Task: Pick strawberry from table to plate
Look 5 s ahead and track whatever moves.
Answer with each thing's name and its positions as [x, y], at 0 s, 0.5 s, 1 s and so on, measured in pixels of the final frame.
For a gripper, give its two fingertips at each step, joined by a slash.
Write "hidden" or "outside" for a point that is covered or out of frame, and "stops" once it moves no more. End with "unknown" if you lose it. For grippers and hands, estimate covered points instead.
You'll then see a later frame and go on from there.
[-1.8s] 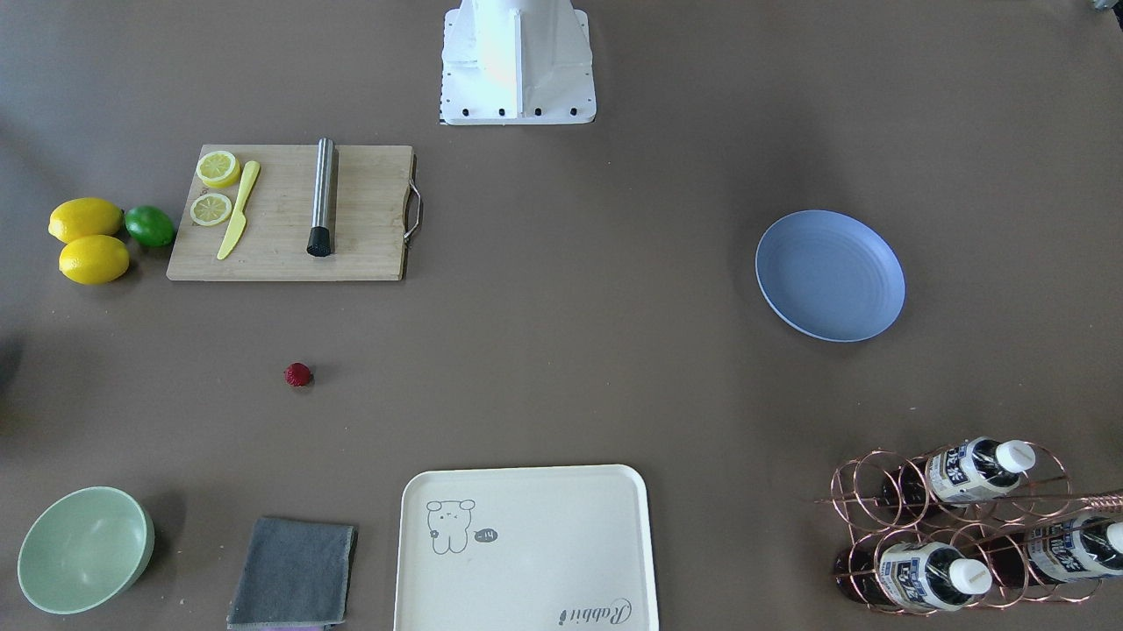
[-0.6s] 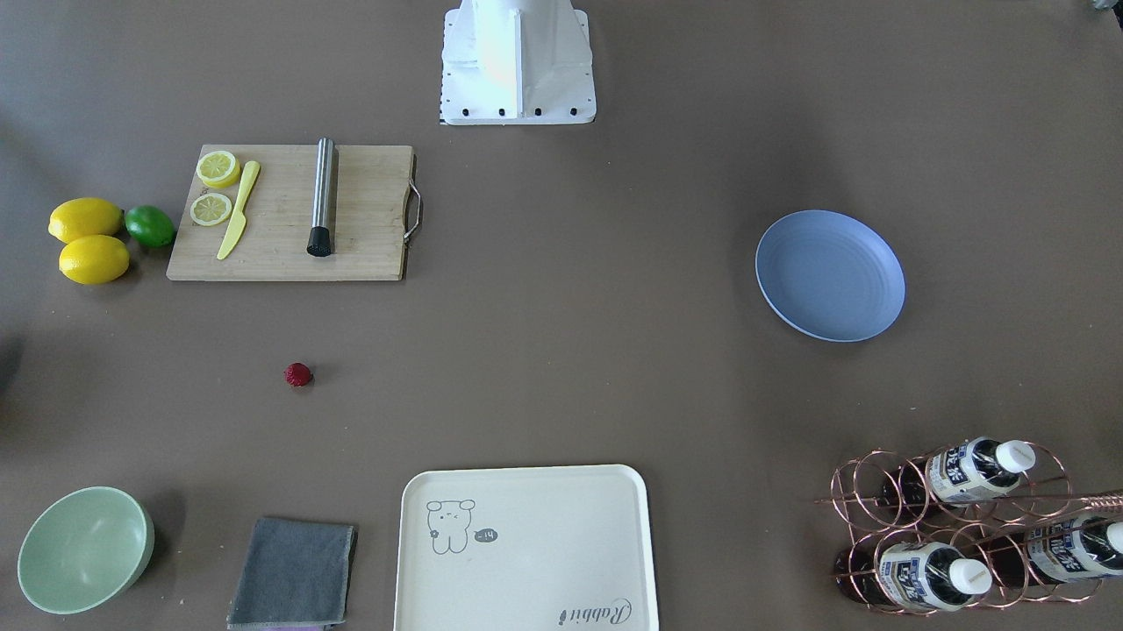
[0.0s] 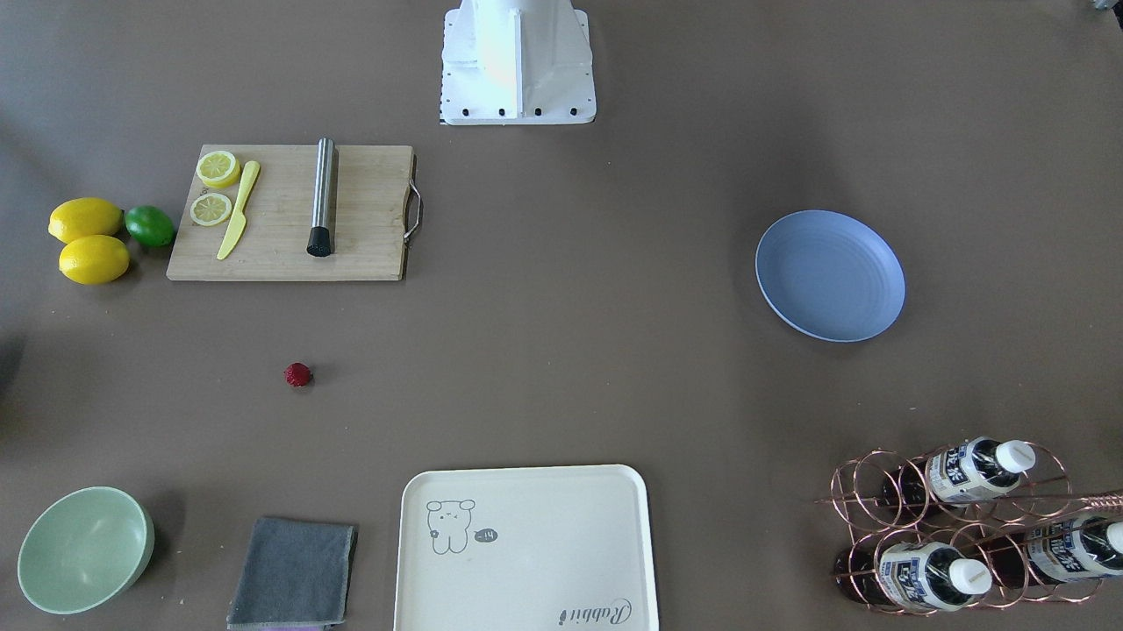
robot's left gripper: outside outside outside outside outside outside outside outside outside outside outside/[1088, 227]

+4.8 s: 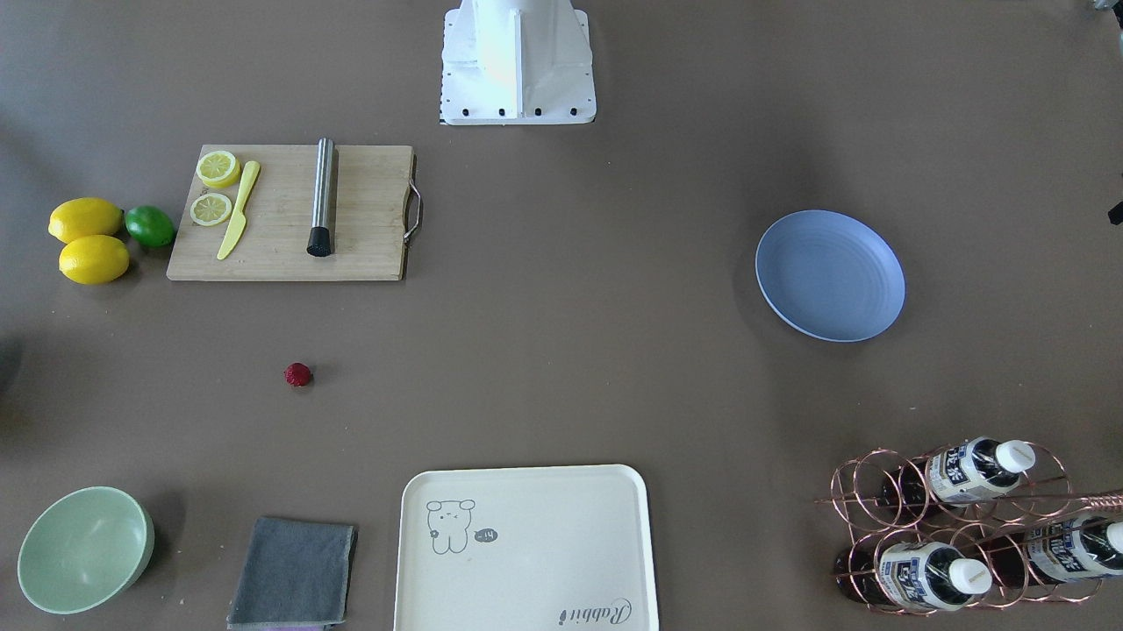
blue plate: [830, 275] [830, 275] [830, 275] [830, 275] [830, 275] [827, 274] [814, 269] [801, 264] [753, 259] [650, 253] [546, 248]
robot's left gripper: outside/[1115, 222] [1098, 256]/[1038, 235] [982, 266]/[934, 246] [921, 275]/[874, 257] [920, 276]/[875, 259] [908, 278]/[882, 268] [888, 274]/[886, 273] [873, 272]/[871, 271] [826, 263]/[824, 263] [691, 258]/[689, 257] [586, 241]/[584, 240]
robot's right gripper: outside outside outside [10, 288]/outside [24, 289]/outside [32, 292]/outside [36, 294]/outside [39, 298]/outside [94, 316]/[22, 324] [193, 328]/[123, 332] [247, 332]/[180, 332]

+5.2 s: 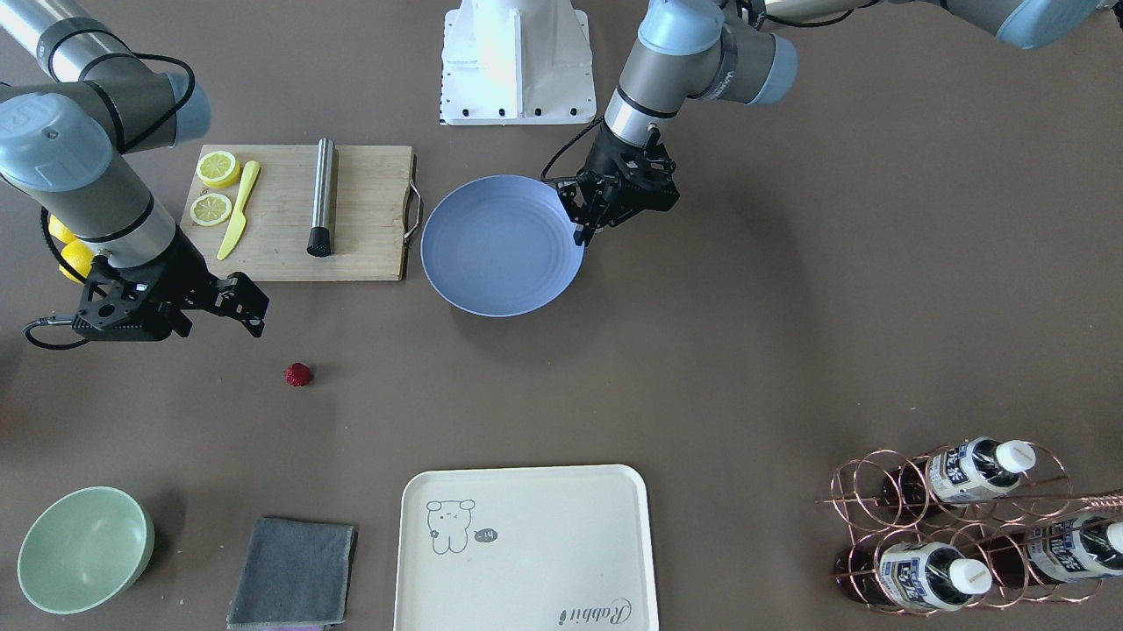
blue plate: [502, 245] [509, 257] [515, 266] [518, 270] stops
red strawberry: [298, 373] [298, 373] [298, 373] [298, 373] [298, 373] [300, 377] [303, 382] [305, 387] [339, 368] [400, 337] [467, 303]
robot's left gripper: [579, 244]/[576, 244] [586, 256]/[584, 256] [592, 259]/[590, 259] [603, 264]/[589, 264] [629, 263]/[575, 260] [631, 263]/[575, 260] [632, 264]/[576, 262] [655, 277]/[597, 273] [730, 287]/[667, 273] [822, 303]/[752, 289] [896, 295]/[831, 286]
robot's right gripper: [266, 330]/[200, 329] [284, 325]/[220, 323] [295, 330]/[231, 328] [310, 347]/[246, 345] [316, 369]/[252, 366] [316, 374]/[255, 370] [304, 377]/[279, 375] [313, 387]/[290, 387] [357, 363]/[335, 363] [440, 328]/[419, 328] [510, 287]/[489, 288]

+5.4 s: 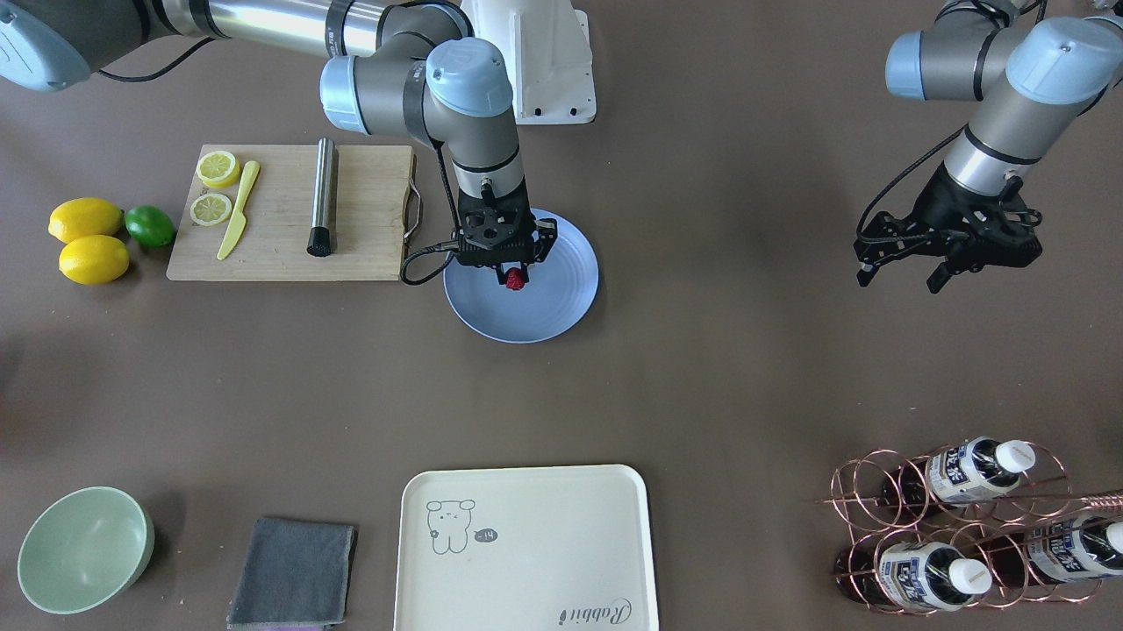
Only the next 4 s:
robot's left gripper: [926, 289]/[862, 283] [941, 292]/[876, 287] [951, 298]/[886, 294] [953, 299]/[888, 296] [953, 296]/[888, 292] [1016, 294]/[944, 285] outside outside outside
robot's right gripper: [522, 280]/[501, 282] [522, 282]/[501, 283] [525, 274]/[505, 276] [535, 272]/[494, 274] [524, 280]/[462, 282] [386, 333]/[317, 337] [108, 355]/[28, 367] outside outside

